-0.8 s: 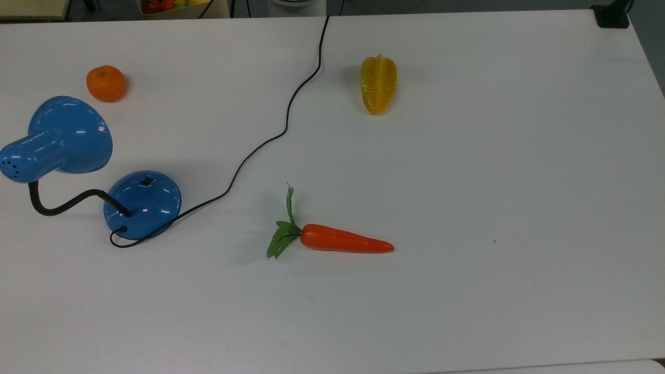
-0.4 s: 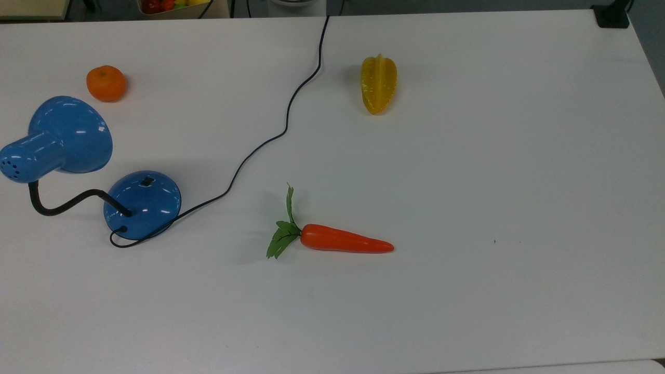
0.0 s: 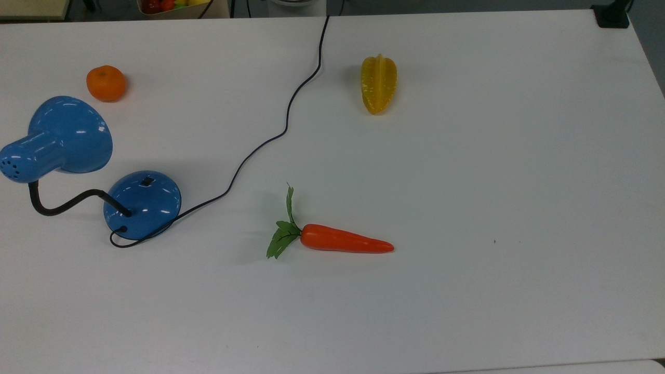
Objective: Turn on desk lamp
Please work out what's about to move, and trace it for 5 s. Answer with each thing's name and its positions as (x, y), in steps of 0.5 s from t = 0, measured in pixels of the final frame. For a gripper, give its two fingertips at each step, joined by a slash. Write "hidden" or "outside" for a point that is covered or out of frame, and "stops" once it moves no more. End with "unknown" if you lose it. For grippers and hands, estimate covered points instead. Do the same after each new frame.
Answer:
gripper: outside (276, 1)/outside outside (278, 7)/(279, 7) (231, 46)/(232, 46) (184, 77)/(184, 77) (154, 117)/(155, 117) (149, 149)/(149, 149) (147, 171)/(148, 171) (149, 179)/(150, 179) (143, 183)/(143, 183)

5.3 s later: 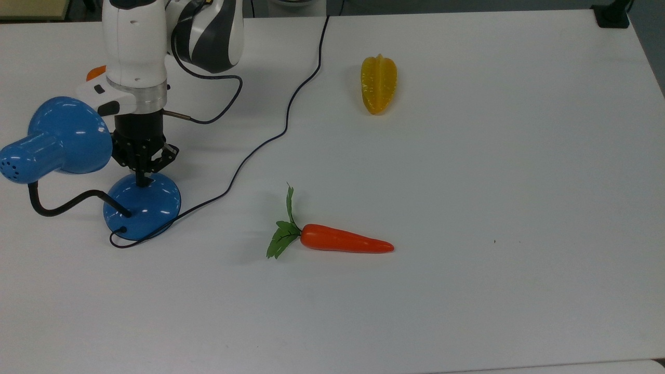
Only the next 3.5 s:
gripper: (142, 184)/(143, 184) (141, 185)/(142, 185) (138, 174)/(138, 174) (168, 149)/(168, 149) (192, 102)/(217, 104) (222, 53)/(276, 59) outside outside

